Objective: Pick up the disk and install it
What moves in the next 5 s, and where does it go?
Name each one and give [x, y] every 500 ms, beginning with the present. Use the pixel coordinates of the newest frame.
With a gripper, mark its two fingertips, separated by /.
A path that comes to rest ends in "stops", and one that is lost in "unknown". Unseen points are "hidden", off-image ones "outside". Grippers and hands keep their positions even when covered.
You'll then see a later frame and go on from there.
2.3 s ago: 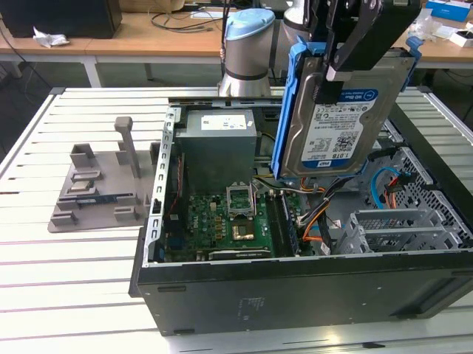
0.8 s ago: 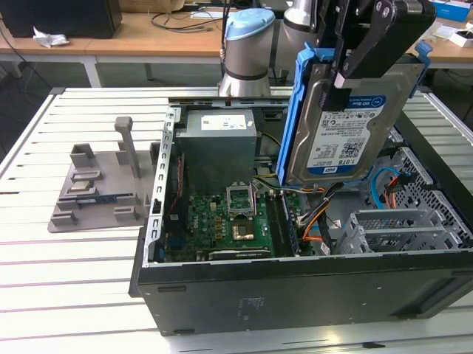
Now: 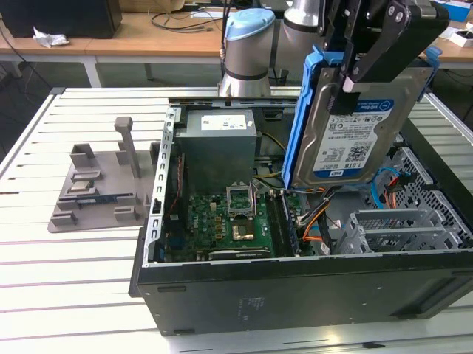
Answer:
hard disk in blue caddy: [355, 119] [369, 121] [383, 122] [398, 123] [413, 123] [434, 123] [461, 123] [461, 128] [454, 134] [451, 136] [450, 138]
gripper: [333, 97]/[344, 113] [347, 101]/[359, 117] [365, 101]/[378, 118] [380, 101]/[394, 118] [396, 101]/[411, 118] [414, 101]/[429, 117] [441, 101]/[458, 117] [455, 106]/outside [442, 112]/[459, 129] [438, 115]/[454, 132] [438, 115]/[454, 132]

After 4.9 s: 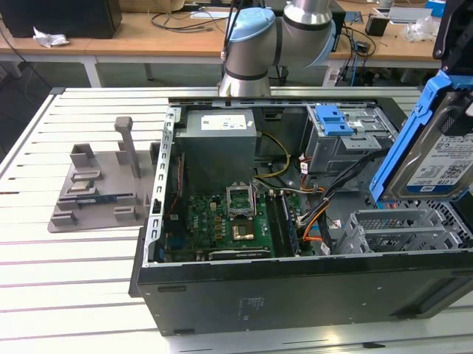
hard disk in blue caddy: [450, 137] [448, 140] [446, 143] [443, 146] [441, 150] [438, 154] [436, 160] [432, 164] [431, 166] stops
gripper: [438, 115]/[454, 132] [437, 117]/[452, 134] [435, 120]/[450, 138] [433, 124]/[448, 142] [431, 128]/[445, 145] [430, 132]/[444, 150] [430, 138]/[444, 156] [426, 143]/[440, 161] stops

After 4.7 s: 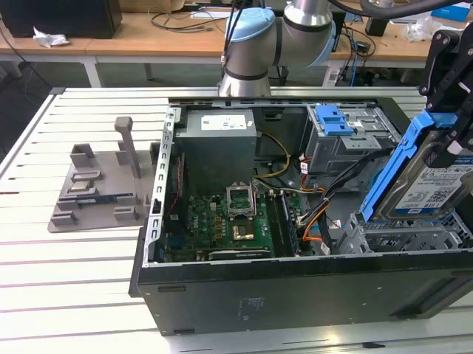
hard disk in blue caddy: [430, 166] [428, 168] [426, 171] [422, 173] [417, 180] [412, 185] [411, 187] [404, 200] [395, 221] [385, 241] [384, 245]
gripper: [425, 145]/[438, 163] [424, 146]/[437, 164] [421, 148]/[434, 166] [417, 150]/[429, 168] [413, 156]/[425, 174] [409, 163]/[420, 180] [408, 165]/[419, 182] stops

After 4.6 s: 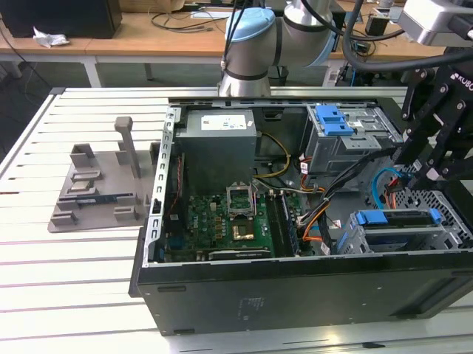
gripper: [406, 163]/[420, 186] [406, 163]/[420, 186] [406, 163]/[420, 186] [408, 168]/[416, 182] [412, 175]/[412, 175] [412, 175]/[412, 175] [415, 170]/[415, 171] [419, 164]/[420, 164] [423, 159]/[423, 159] [427, 153]/[427, 154] [430, 149]/[430, 150]

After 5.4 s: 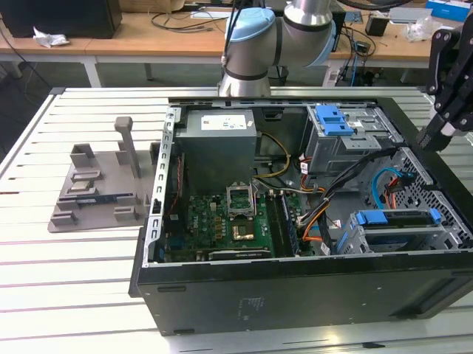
gripper: [432, 146]/[432, 147] [435, 142]/[435, 142] [439, 135]/[440, 136] [444, 128]/[444, 129] [451, 118]/[451, 119] [452, 116]/[453, 117] [453, 116]/[453, 117] [452, 116]/[453, 117] [464, 123]/[464, 123] [470, 126]/[470, 127] [458, 125]/[458, 125]

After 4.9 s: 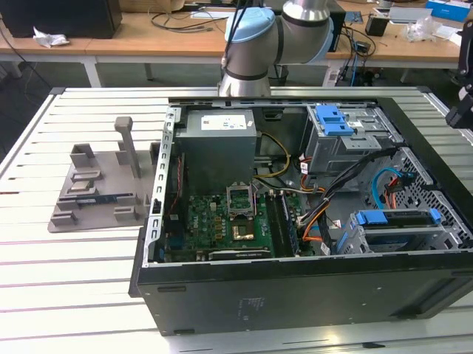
gripper: [459, 125]/[459, 125] [453, 130]/[453, 130] [444, 142]/[444, 142] [439, 149]/[439, 150] [432, 158]/[433, 158] [427, 165]/[427, 165] [424, 170]/[424, 170] [420, 170]/[421, 170] [418, 166]/[422, 173] [416, 165]/[426, 179] [410, 167]/[420, 180]

